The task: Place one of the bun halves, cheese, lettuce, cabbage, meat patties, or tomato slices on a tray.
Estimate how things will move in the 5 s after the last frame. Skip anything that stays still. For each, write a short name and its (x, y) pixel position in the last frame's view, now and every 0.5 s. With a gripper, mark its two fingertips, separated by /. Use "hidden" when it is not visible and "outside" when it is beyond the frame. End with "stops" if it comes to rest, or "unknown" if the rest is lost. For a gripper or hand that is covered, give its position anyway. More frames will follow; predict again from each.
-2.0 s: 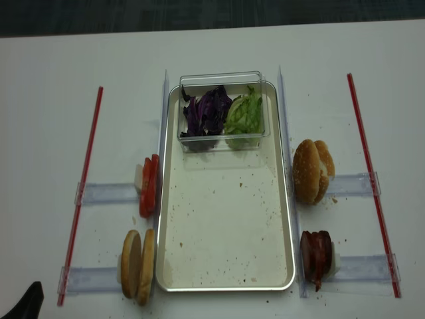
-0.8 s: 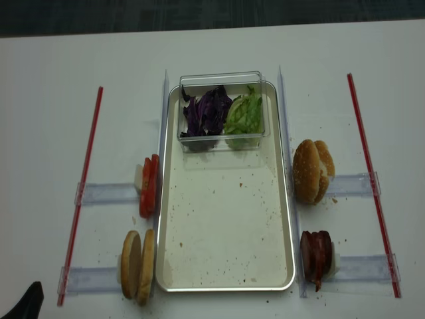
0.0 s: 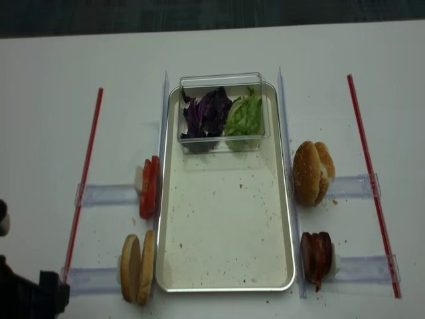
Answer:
black robot gripper: (43, 311)/(55, 312) (37, 318)/(59, 318) (47, 296)/(82, 296) (57, 273)/(104, 273) (73, 263)/(130, 263) (102, 283)/(164, 284) (113, 280)/(179, 282) (116, 269)/(185, 271) (115, 256)/(183, 259) (113, 263)/(177, 265) (118, 272)/(170, 274)

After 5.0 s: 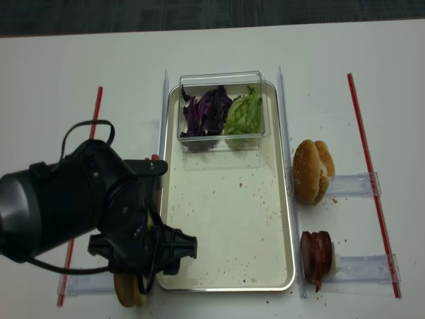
plain bun half with pale cut face: (145, 269) (147, 268) (147, 268) (147, 246) (147, 225) (142, 202) (149, 186) (187, 186) (215, 180) (230, 192) (230, 204)
plain bun half with golden crust: (126, 274) (130, 269) (130, 269) (131, 269) (132, 269) (133, 269) (133, 269) (133, 269) (133, 269) (133, 269) (138, 268)
black robot gripper: (118, 272)/(170, 274) (137, 271)/(156, 273) (140, 271)/(152, 272) (140, 246)/(152, 248) (141, 222)/(153, 223) (136, 197)/(148, 198) (141, 181)/(155, 183) (178, 181)/(192, 185) (206, 175)/(219, 178) (222, 188)/(234, 191) (223, 200)/(234, 204)

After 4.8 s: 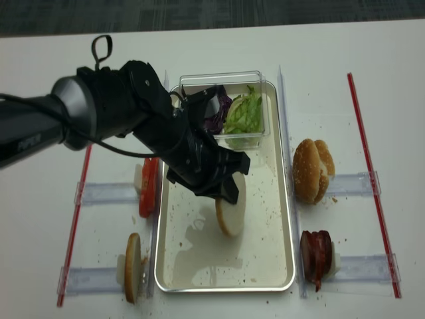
plain bun half with pale cut face: (231, 203) (228, 206) (228, 207) (229, 212) (230, 217) stops
plain bun half with golden crust: (133, 269) (147, 267) stops
black robot gripper: (224, 199)/(235, 203) (221, 201)/(231, 205) (220, 202)/(231, 206) (211, 206)/(233, 208) (201, 211)/(235, 210) (202, 200)/(237, 200) (203, 180)/(240, 179) (172, 182)/(213, 185) (127, 188)/(173, 195) (91, 177)/(137, 185) (57, 183)/(101, 185)

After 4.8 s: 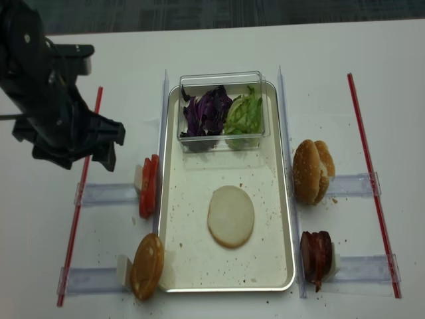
black robot gripper: (66, 167)/(111, 170) (45, 205)/(86, 207) (24, 243)/(60, 243) (9, 283)/(37, 282) (19, 310)/(29, 310) (28, 289)/(34, 289) (19, 292)/(24, 292) (19, 289)/(24, 289) (19, 285)/(25, 285) (20, 282)/(25, 282) (20, 282)/(25, 282)

